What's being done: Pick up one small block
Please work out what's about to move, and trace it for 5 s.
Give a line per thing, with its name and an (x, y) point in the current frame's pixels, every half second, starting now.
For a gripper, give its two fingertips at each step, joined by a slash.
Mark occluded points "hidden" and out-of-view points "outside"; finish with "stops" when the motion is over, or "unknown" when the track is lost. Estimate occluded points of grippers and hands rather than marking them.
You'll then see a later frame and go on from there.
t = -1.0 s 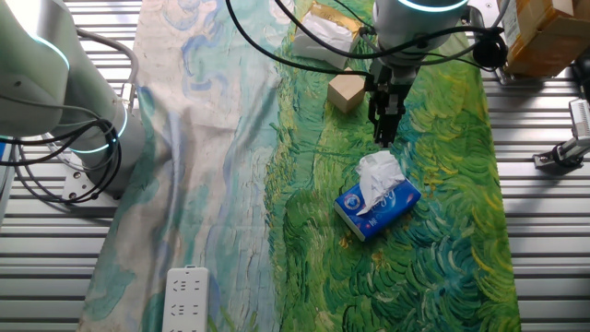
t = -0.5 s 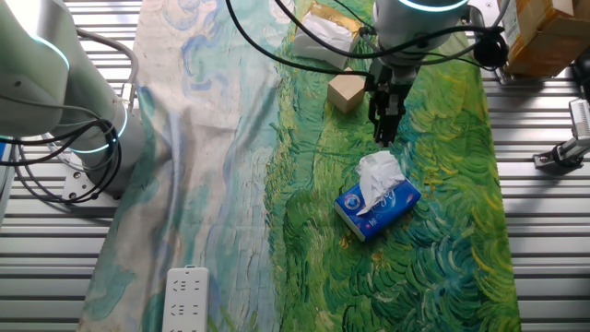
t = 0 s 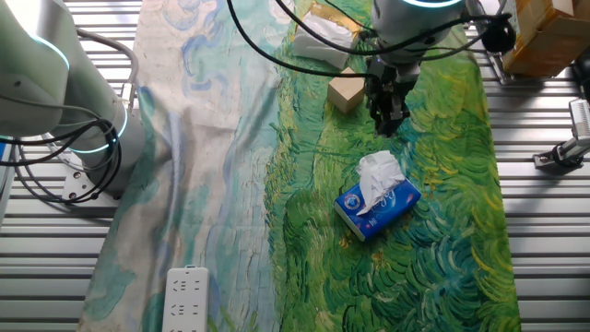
gripper: (371, 106)/(380, 134) (374, 119)/(376, 123) (374, 125)/(374, 125) (375, 118)/(378, 121) (373, 106)/(385, 122) (369, 98)/(392, 129) (369, 97)/(391, 129) (369, 103)/(388, 126) (366, 98)/(393, 128) (349, 78)/(373, 107) (333, 63)/(352, 90)

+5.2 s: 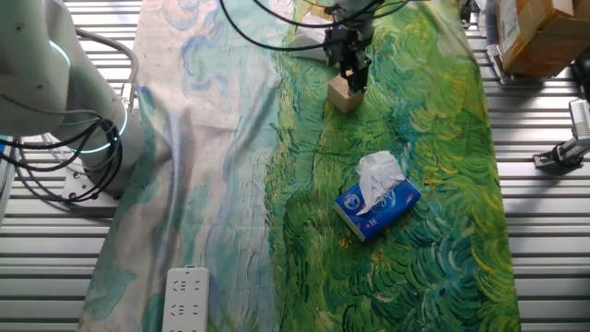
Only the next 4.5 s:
small wooden block: (346, 90) (346, 90) (346, 90) (347, 90) (348, 87) (351, 73) (352, 60) (356, 41) (357, 26) (355, 23)
gripper: (333, 66)/(351, 93) (334, 69)/(353, 95) (338, 73)/(356, 99) (340, 78)/(354, 98) (344, 75)/(357, 96) (347, 59)/(361, 82) (348, 42)/(363, 67) (355, 19)/(370, 45) (353, 6)/(369, 33) (351, 6)/(367, 32)

